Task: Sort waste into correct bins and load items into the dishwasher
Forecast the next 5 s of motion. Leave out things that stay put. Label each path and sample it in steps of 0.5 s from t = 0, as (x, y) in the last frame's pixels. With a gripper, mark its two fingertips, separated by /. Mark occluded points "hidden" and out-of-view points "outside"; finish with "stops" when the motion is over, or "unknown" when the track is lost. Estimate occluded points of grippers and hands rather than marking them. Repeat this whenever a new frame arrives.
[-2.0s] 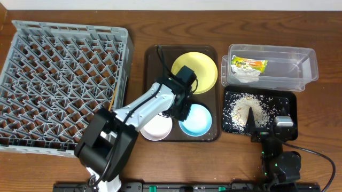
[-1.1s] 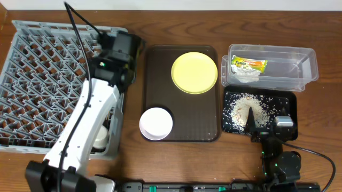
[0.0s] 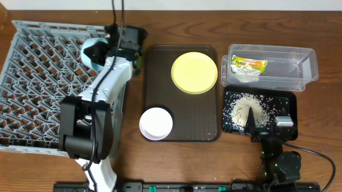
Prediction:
light blue bowl: (95, 54) (105, 69) hidden (104, 75) stops
pale pink bowl: (156, 124) (156, 124) (156, 124) (156, 124) (129, 108) (95, 89) (82, 95) (80, 98) (79, 99) (77, 98) (80, 101)
left gripper: (88, 54)/(84, 50) (99, 69)/(96, 65) (150, 101)/(134, 100) (148, 122)/(134, 122) (124, 114)/(114, 112) (93, 98)/(88, 95) (73, 99)/(69, 94) (69, 102)/(65, 98) (67, 103)/(63, 98) (64, 101)/(60, 97) (66, 107)/(63, 103)

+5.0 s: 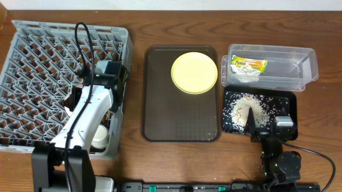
pale pink bowl: (80, 101) (78, 103) (78, 101) (82, 100) (83, 100) (84, 101) (85, 101) (91, 102) (100, 104) (107, 105) (106, 107)
left gripper: (66, 107)/(63, 103) (66, 106)/(63, 102) (67, 103)/(64, 99) (71, 102)/(68, 98) (74, 101)/(70, 96) (76, 100)/(72, 95) (77, 101)/(74, 96) (84, 103)/(80, 98) (120, 103)/(111, 99) (165, 96)/(149, 93) (160, 91)/(147, 90)

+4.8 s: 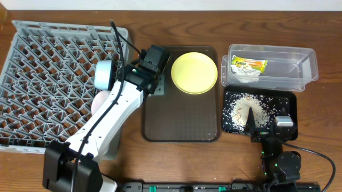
yellow plate: (194, 73) (184, 71) (173, 69) (150, 67) (76, 66) (53, 68) (62, 72) (69, 79) (77, 90) (84, 102) (86, 104)
left gripper: (162, 93)/(149, 92) (157, 87)/(146, 85) (152, 80)/(143, 79) (133, 74)/(127, 72) (63, 71)/(58, 68) (44, 67)/(39, 64) (56, 70)/(51, 67) (76, 81)/(69, 77) (112, 90)/(98, 83) (148, 98)/(127, 89) (133, 92)/(103, 87)

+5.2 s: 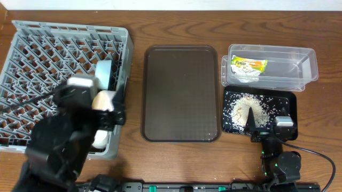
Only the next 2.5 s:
left gripper: (122, 88)/(88, 85) (124, 95)/(92, 93) (126, 102)/(96, 101) (128, 108)/(99, 108) stops

